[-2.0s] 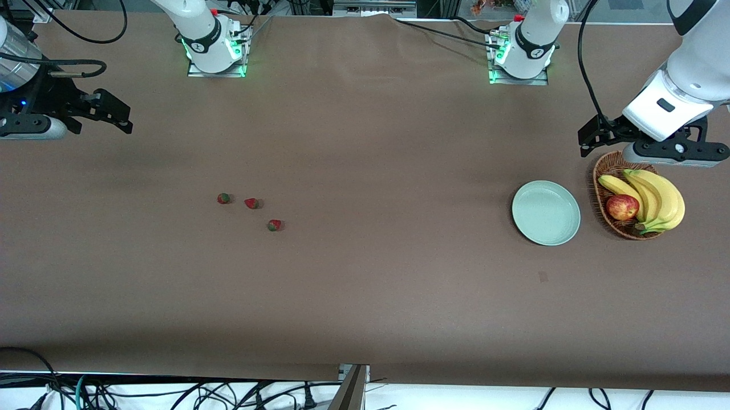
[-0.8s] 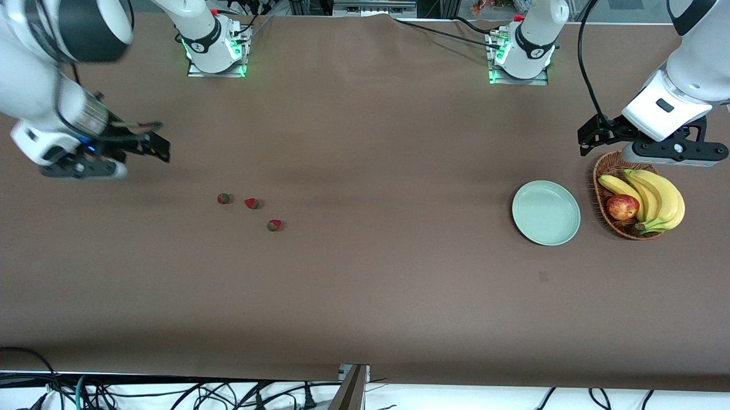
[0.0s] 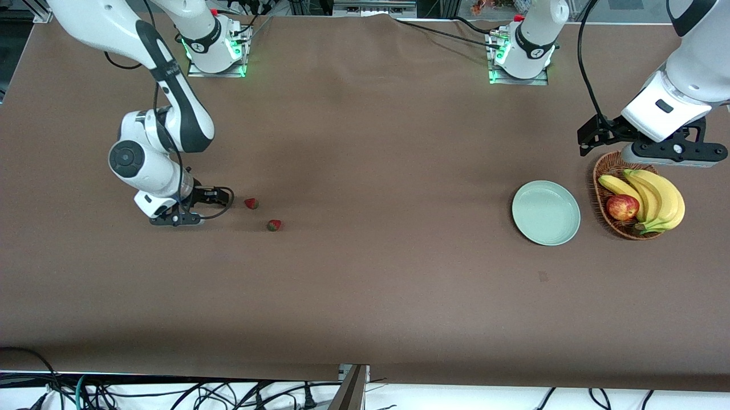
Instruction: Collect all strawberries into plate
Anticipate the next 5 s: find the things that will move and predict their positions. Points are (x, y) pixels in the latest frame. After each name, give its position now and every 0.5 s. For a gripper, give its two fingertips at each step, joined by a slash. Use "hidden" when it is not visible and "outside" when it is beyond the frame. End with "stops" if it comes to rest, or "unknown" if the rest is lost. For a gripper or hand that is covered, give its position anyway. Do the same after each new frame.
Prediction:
small red strawberry: (224, 198) hidden hidden hidden hidden hidden hidden hidden (406, 196) stops
robot's left gripper: (583, 151)/(630, 155) (583, 152)/(630, 155) (583, 152)/(630, 155) (583, 152)/(630, 155) (583, 152)/(631, 155) (584, 152)/(631, 155) (584, 152)/(631, 155) (582, 152)/(629, 155) (557, 158)/(597, 163) (484, 179)/(518, 187) (431, 205)/(461, 214)
robot's right gripper: (192, 204)/(222, 204) (204, 203)/(230, 203) (213, 200)/(228, 200) (210, 201)/(222, 201) (286, 201)/(298, 203) (371, 199)/(381, 203) (405, 185)/(416, 189) (394, 187)/(418, 197) (345, 203)/(375, 213) (261, 225)/(294, 227) (228, 215)/(259, 214)

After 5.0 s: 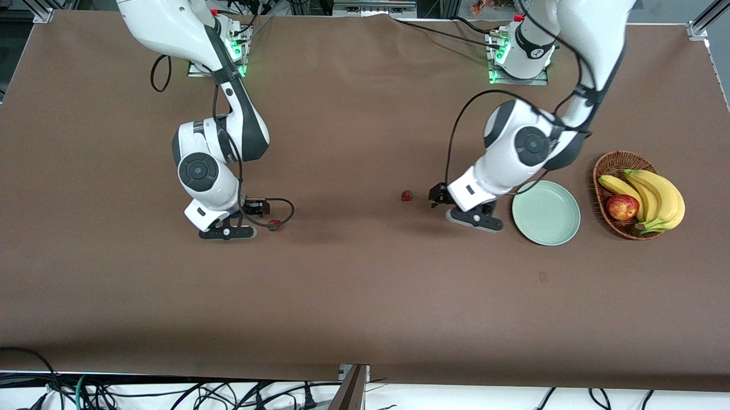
small red strawberry: (406, 196) hidden hidden hidden hidden hidden hidden hidden hidden hidden (563, 221)
small red strawberry: hidden (252, 204) (252, 204) (252, 204) (253, 205) (259, 206) (307, 201) (355, 197) hidden hidden (394, 189)
robot's left gripper: (433, 205)/(463, 213) (404, 200)/(432, 209) (390, 189)/(418, 197) (395, 192)/(417, 198) (401, 195)/(410, 197) (435, 191)/(445, 195) (524, 193)/(533, 201) (558, 203)/(563, 213) (543, 208)/(547, 218) (544, 201)/(556, 229) (513, 192)/(531, 220)
robot's right gripper: (227, 215)/(259, 215) (234, 203)/(262, 203) (242, 200)/(262, 201) (248, 201)/(258, 201) (249, 202)/(259, 202) (250, 201)/(261, 201) (301, 196)/(311, 198) (375, 190)/(385, 193) (400, 184)/(412, 188) (390, 181)/(416, 192) (315, 198)/(347, 204)

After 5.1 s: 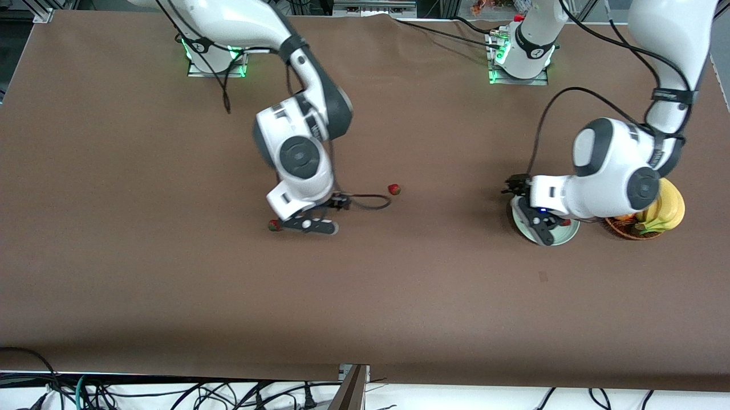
small red strawberry: (274, 226) hidden hidden hidden hidden hidden hidden hidden hidden (405, 196) (405, 196)
robot's left gripper: (503, 192)/(522, 219) (432, 192)/(458, 210) (397, 189)/(426, 195) (383, 186)/(411, 186) (382, 189)/(408, 189) (389, 190)/(399, 190) (404, 189)/(415, 189) (446, 193)/(457, 195) (489, 203)/(498, 210) (521, 208)/(527, 217) (523, 208)/(532, 224)
robot's right gripper: (304, 202)/(336, 207) (255, 220)/(288, 219) (254, 221)/(281, 221) (260, 223)/(283, 223) (268, 224)/(278, 224) (268, 222)/(278, 222) (273, 218)/(284, 218) (322, 207)/(332, 209) (391, 193)/(399, 197) (399, 190)/(417, 198) (363, 190)/(391, 204)

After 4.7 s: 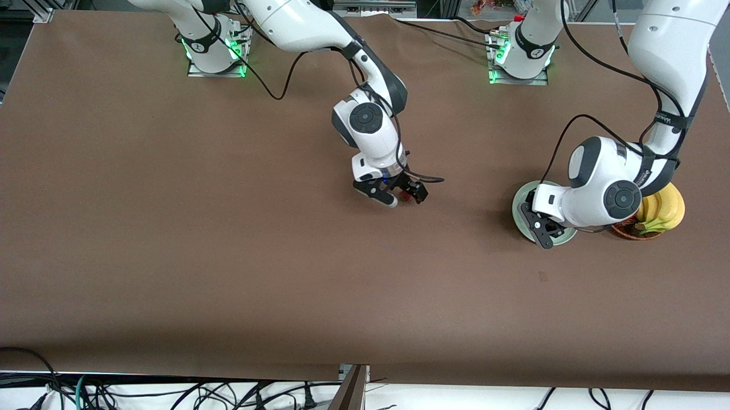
robot's left gripper: (527, 211)/(532, 220) (520, 204)/(532, 227) (471, 192)/(493, 216) (413, 193)/(439, 208) (396, 191)/(423, 200) (391, 189)/(419, 195) (398, 194)/(419, 199) (404, 196)/(413, 199) (421, 197)/(432, 200) (459, 201)/(468, 207) (513, 211)/(520, 220)
robot's right gripper: (394, 189)/(418, 201) (338, 186)/(370, 200) (251, 166)/(289, 175) (137, 137)/(178, 140) (93, 131)/(135, 130) (87, 135)/(132, 134) (86, 135)/(132, 134) (89, 137)/(135, 136) (82, 138)/(129, 138) (81, 138)/(129, 137) (78, 130)/(128, 129)

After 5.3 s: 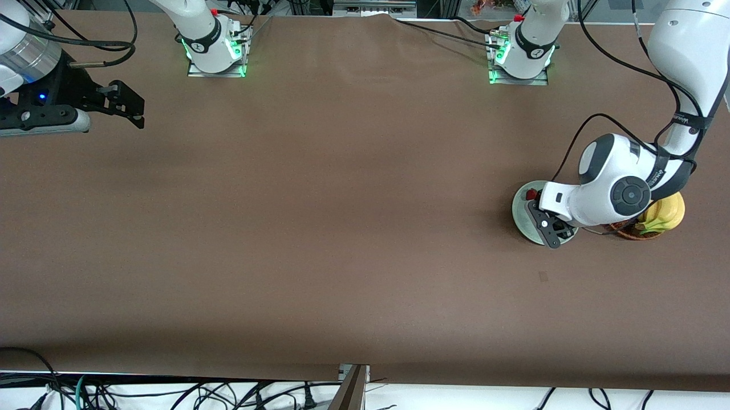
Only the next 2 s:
robot's left gripper: (536, 211)/(542, 222) (534, 194)/(549, 222) (592, 156)/(617, 183) (603, 145)/(645, 160) (614, 152)/(662, 158)
robot's right gripper: (91, 129)/(141, 126) (90, 131)/(140, 128) (95, 139)/(144, 136) (101, 145)/(149, 142) (102, 145)/(150, 141)

